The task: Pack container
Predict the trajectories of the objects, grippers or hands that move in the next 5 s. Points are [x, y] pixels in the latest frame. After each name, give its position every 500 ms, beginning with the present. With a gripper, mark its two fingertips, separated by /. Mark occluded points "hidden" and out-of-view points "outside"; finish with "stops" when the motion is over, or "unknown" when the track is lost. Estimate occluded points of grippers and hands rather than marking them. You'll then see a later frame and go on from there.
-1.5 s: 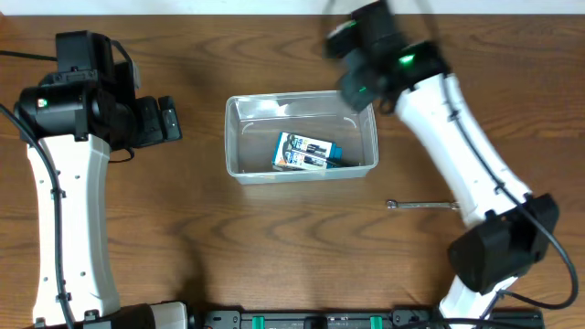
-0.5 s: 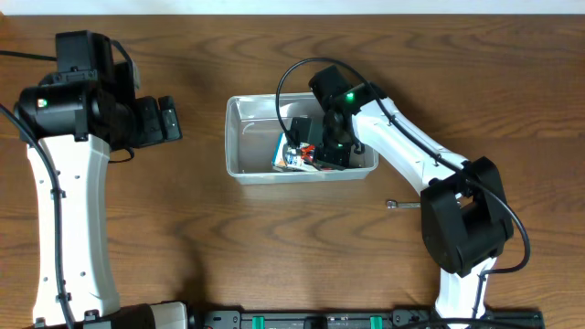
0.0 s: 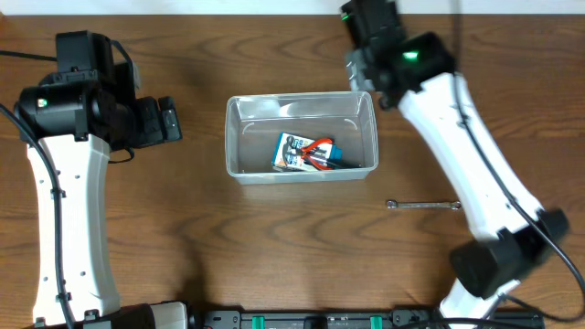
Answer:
small silver wrench: [423, 205] [423, 205] [423, 205] [423, 203] [423, 201] [422, 199] [422, 196] [421, 193] [419, 185] [409, 141] [403, 114]
robot's left gripper: [121, 137]/[173, 126] [121, 139]/[174, 129] [122, 141]/[174, 130] [122, 141]/[174, 131] [122, 144]/[174, 133] [122, 145]/[175, 134] stops
robot's right gripper: [367, 66]/[416, 57] [458, 83]/[502, 120] [456, 121]/[476, 167] [421, 159]/[437, 199] [414, 171]/[429, 210] [422, 179]/[432, 201] [425, 182]/[431, 197] [428, 187]/[430, 193] [426, 181]/[427, 182] [423, 139]/[424, 140] [370, 88]/[372, 87]

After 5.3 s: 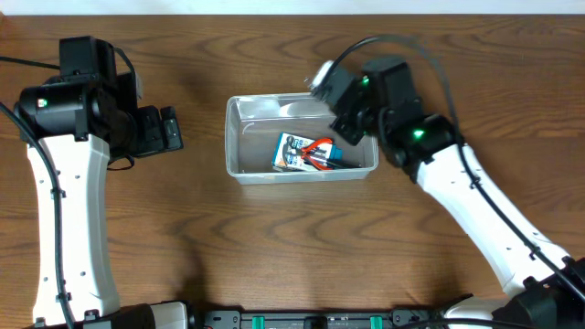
robot's left gripper: [123, 149]/[175, 138] [122, 148]/[175, 138] [123, 148]/[175, 138] [123, 149]/[175, 138] [115, 142]/[169, 131] [77, 73]/[142, 65] [103, 101]/[168, 102] [108, 193]/[172, 192] [118, 212]/[178, 212] [126, 230]/[183, 231] [129, 238]/[185, 240]
robot's right gripper: [328, 102]/[329, 101] [324, 139]/[325, 137] [314, 133]/[315, 132] [321, 150]/[324, 138] [314, 127]/[326, 103] [427, 28]/[477, 11] [447, 59]/[501, 45] [429, 162]/[484, 146] [426, 207]/[477, 191] [423, 227]/[471, 211] [418, 222]/[467, 204]

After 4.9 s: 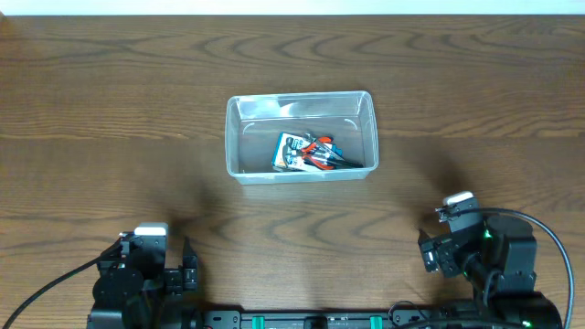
robot's left gripper: [129, 238]/[185, 240] [129, 239]/[185, 240] [129, 239]/[185, 240] [128, 239]/[185, 240] [128, 239]/[185, 240] [128, 239]/[185, 240] [128, 239]/[185, 240] [132, 197]/[191, 197] [144, 174]/[200, 175] [173, 183]/[221, 189] [173, 183]/[221, 189]
robot's right gripper: [420, 230]/[468, 213] [415, 200]/[472, 177] [399, 190]/[453, 170] [414, 188]/[466, 179] [421, 185]/[473, 180] stops

